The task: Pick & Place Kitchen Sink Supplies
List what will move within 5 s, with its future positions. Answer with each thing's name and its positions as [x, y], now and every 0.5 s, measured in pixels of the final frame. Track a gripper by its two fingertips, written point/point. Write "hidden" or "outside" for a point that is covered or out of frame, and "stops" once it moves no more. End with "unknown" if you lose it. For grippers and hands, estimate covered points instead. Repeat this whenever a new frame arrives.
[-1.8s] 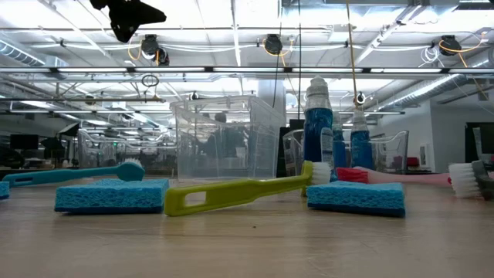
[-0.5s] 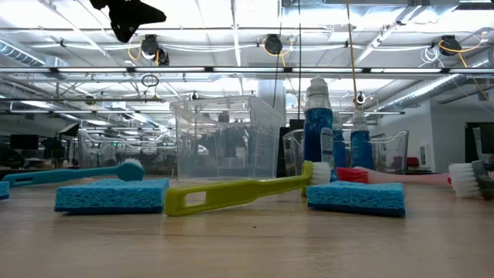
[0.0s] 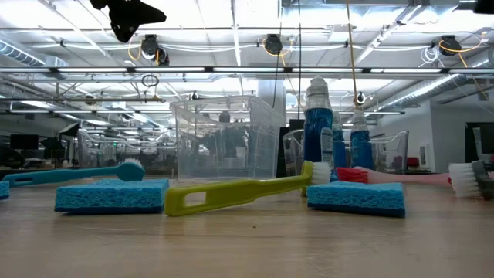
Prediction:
blue dish soap bottle: hidden hidden hidden [366, 94] [375, 114] [384, 133] [387, 142] [387, 143] [383, 143] stops
robot's left gripper: [168, 18]/outside [169, 19]/outside [169, 20]/outside [169, 21]/outside [169, 21]/outside [169, 21]/outside [172, 26]/[169, 5] [172, 27]/[170, 7] [172, 27]/[170, 6] [173, 25]/[171, 3] [178, 13]/outside
robot's right gripper: outside [387, 4]/[385, 11] [367, 40]/[367, 39] [377, 63]/[375, 63] [384, 88]/[382, 88] [386, 103]/[384, 103] [388, 110]/[387, 110] [386, 110]/[383, 109] [376, 104]/[374, 101] [362, 60]/[364, 61] outside

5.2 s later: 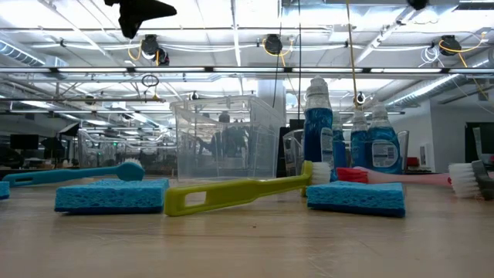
robot's left gripper: [178, 10]/outside [182, 6]/outside [201, 11]/outside [221, 4]/outside [255, 3]/outside [283, 12]/outside [290, 29]/[305, 11] [302, 60]/[319, 44] [307, 60]/[323, 43] [310, 57]/[326, 39] [305, 62]/[334, 30]
robot's right gripper: outside outside/[404, 5] [402, 31]/[402, 44] [416, 27]/[414, 41] [402, 42]/[401, 54] [385, 61]/[384, 73] [374, 66]/[372, 80] stops

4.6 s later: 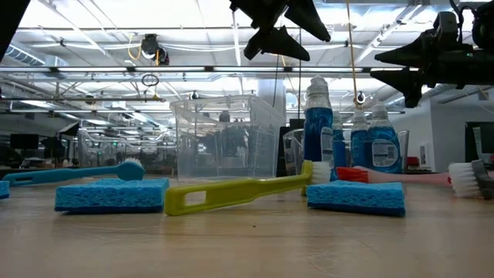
blue dish soap bottle: [318, 136] [318, 136] [318, 136] [318, 136] [318, 136] [318, 136] [316, 136] [314, 136] [317, 135] [322, 128] [319, 104]
robot's left gripper: [310, 57]/[327, 37] [306, 61]/[334, 30] [316, 48]/[340, 20] [313, 51]/[336, 25] [307, 66]/[332, 45] [304, 84]/[332, 70] [308, 101]/[336, 90] [309, 101]/[329, 94] [316, 99]/[327, 94] [325, 87]/[336, 80] [335, 33]/[346, 25]

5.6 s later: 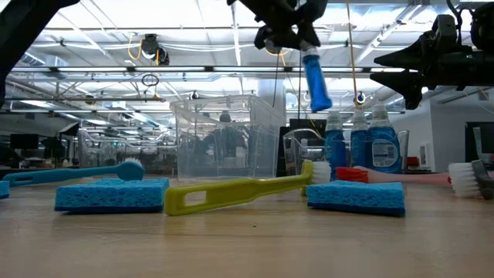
blue dish soap bottle: [315, 75] [312, 92] [309, 109] [307, 123] [307, 130] [306, 132] [306, 133] [305, 134] [321, 147] [346, 163] [347, 165]
robot's left gripper: [308, 45]/[317, 41] [306, 68]/[315, 65] [309, 86]/[318, 85] [305, 89]/[314, 87] [308, 97]/[317, 96] [307, 99]/[316, 98] [306, 99]/[316, 98] [306, 99]/[317, 97] [305, 99]/[319, 97] [304, 99]/[319, 97] [309, 76]/[323, 73]

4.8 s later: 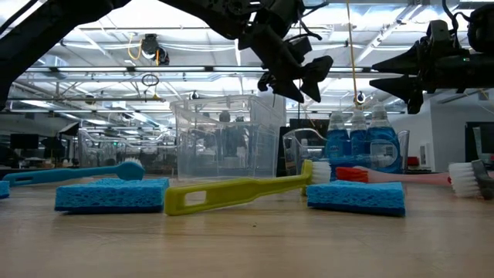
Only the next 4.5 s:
robot's left gripper: [306, 97]/[320, 95] [307, 50]/[321, 45] [291, 62]/[303, 59] [274, 67]/[285, 62] [271, 65]/[280, 60] [254, 50]/[263, 44] [227, 42]/[236, 35] [203, 42]/[212, 37] [199, 49]/[207, 43] [199, 49]/[207, 43]
robot's right gripper: [373, 73]/[371, 87] [372, 71]/[371, 87] [374, 58]/[371, 74] [371, 41]/[369, 55] [354, 63]/[355, 71] [357, 82]/[357, 88] [356, 104]/[354, 107] [359, 120]/[356, 122] [361, 126]/[359, 127] [361, 130]/[358, 131]

